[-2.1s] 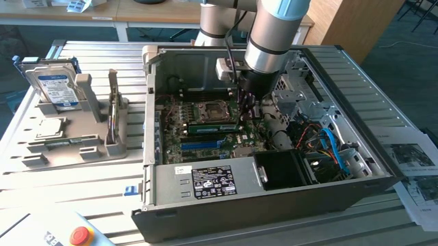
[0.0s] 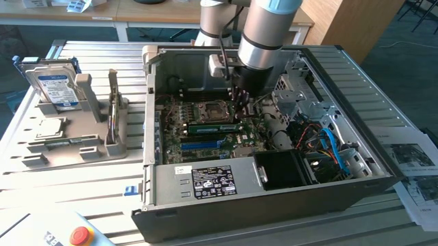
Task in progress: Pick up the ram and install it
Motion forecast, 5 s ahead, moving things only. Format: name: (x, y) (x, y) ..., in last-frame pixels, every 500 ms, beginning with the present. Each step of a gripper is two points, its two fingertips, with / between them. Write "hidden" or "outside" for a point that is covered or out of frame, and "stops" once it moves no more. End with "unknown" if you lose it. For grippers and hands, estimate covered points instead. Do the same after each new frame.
gripper: (235, 121)/(235, 121) (228, 121)/(228, 122) (222, 122)/(222, 122) (217, 122)/(217, 123) (212, 123)/(212, 123) stops

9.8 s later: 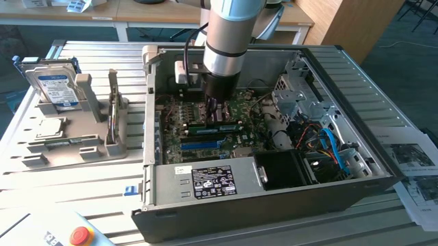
gripper: (209, 127)/(209, 127) (209, 127)/(209, 127) (209, 127)/(209, 127) (209, 127)/(209, 127) (209, 126)/(209, 126) (209, 124)/(209, 124) (210, 123)/(210, 123) (210, 121)/(210, 121) (210, 118)/(210, 119) (211, 116)/(211, 116) (211, 113)/(211, 113)

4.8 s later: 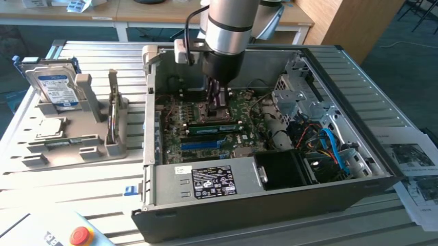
gripper: (211, 114)/(211, 114) (211, 111)/(211, 111) (212, 108)/(212, 109) (212, 106)/(212, 106) (212, 103)/(212, 104) (213, 101)/(213, 101) (213, 100)/(213, 100) stops

